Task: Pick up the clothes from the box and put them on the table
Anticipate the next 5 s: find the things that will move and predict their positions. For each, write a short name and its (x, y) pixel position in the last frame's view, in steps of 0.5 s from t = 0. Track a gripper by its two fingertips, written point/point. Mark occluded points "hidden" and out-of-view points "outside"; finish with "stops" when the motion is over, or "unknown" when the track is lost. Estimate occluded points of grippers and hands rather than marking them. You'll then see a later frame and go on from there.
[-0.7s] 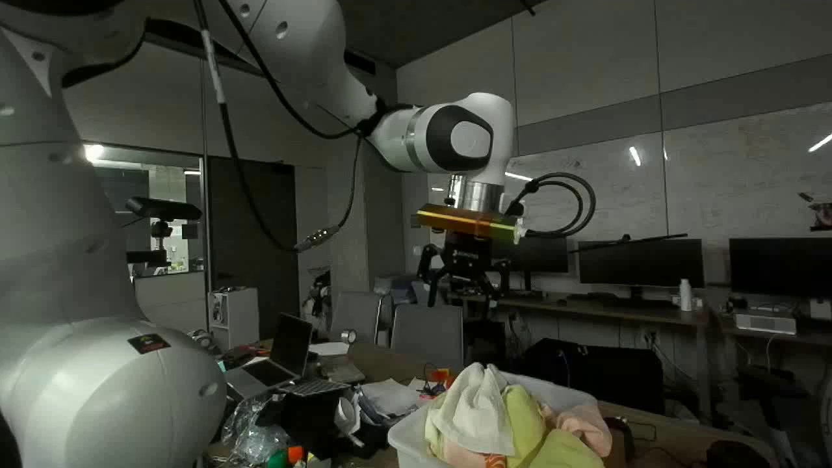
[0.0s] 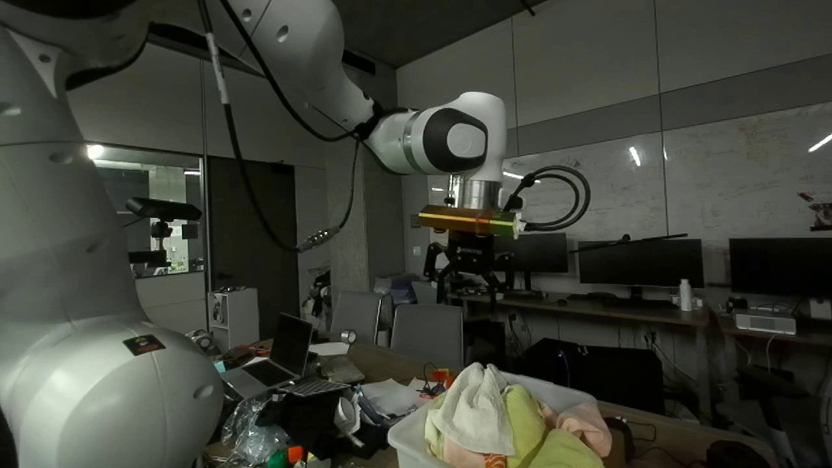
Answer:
white cloth: (474, 411) (474, 411) (474, 411) (474, 412) (474, 413) (474, 416) (474, 419) (476, 417) (482, 397) (492, 345) (487, 278)
lime green towel: (533, 437) (533, 437) (533, 437) (533, 437) (533, 437) (533, 439) (533, 441) (534, 440) (539, 428) (547, 393) (542, 334)
peach printed shirt: (525, 442) (525, 442) (525, 442) (525, 442) (525, 442) (525, 443) (525, 444) (525, 443) (524, 437) (528, 414) (532, 369)
gripper: (492, 312)/(443, 304) (498, 303)/(454, 302) (505, 336)/(462, 337) (518, 371)/(475, 371) (535, 401)/(490, 397) (534, 422)/(489, 411) (527, 433)/(489, 422) (519, 428)/(504, 424) (522, 408)/(511, 405) (532, 338)/(522, 337) (524, 259)/(514, 260)

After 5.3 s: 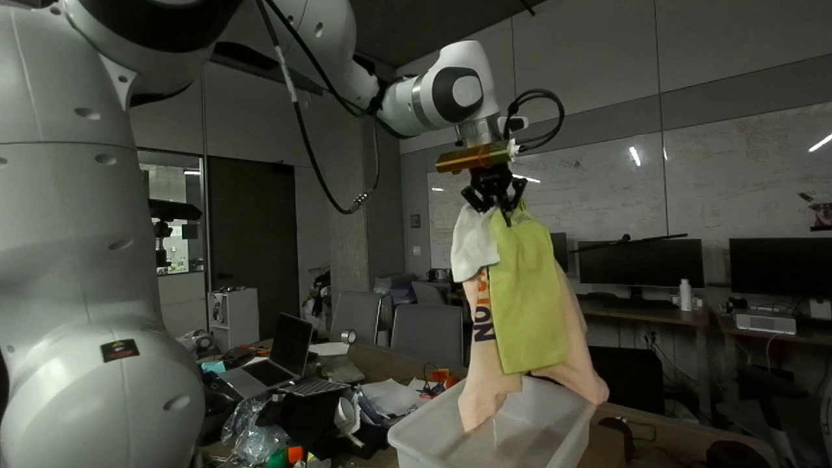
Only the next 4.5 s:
white cloth: (474, 242) (419, 247) (368, 254) (354, 252) (346, 247) (339, 250) hidden hidden hidden hidden
lime green towel: (525, 294) (463, 300) (406, 306) (389, 301) (378, 295) (376, 357) (382, 465) stops
peach printed shirt: (523, 337) (461, 338) (394, 347) (386, 338) (371, 328) (369, 377) (376, 460) stops
gripper: (510, 228)/(500, 229) (450, 237)/(441, 236) (401, 250)/(392, 248) (384, 247)/(376, 245) (374, 243)/(367, 241) (370, 248)/(355, 245) (386, 250)/(352, 248) (424, 264)/(387, 264) (447, 292)/(405, 288) (457, 314)/(411, 305)

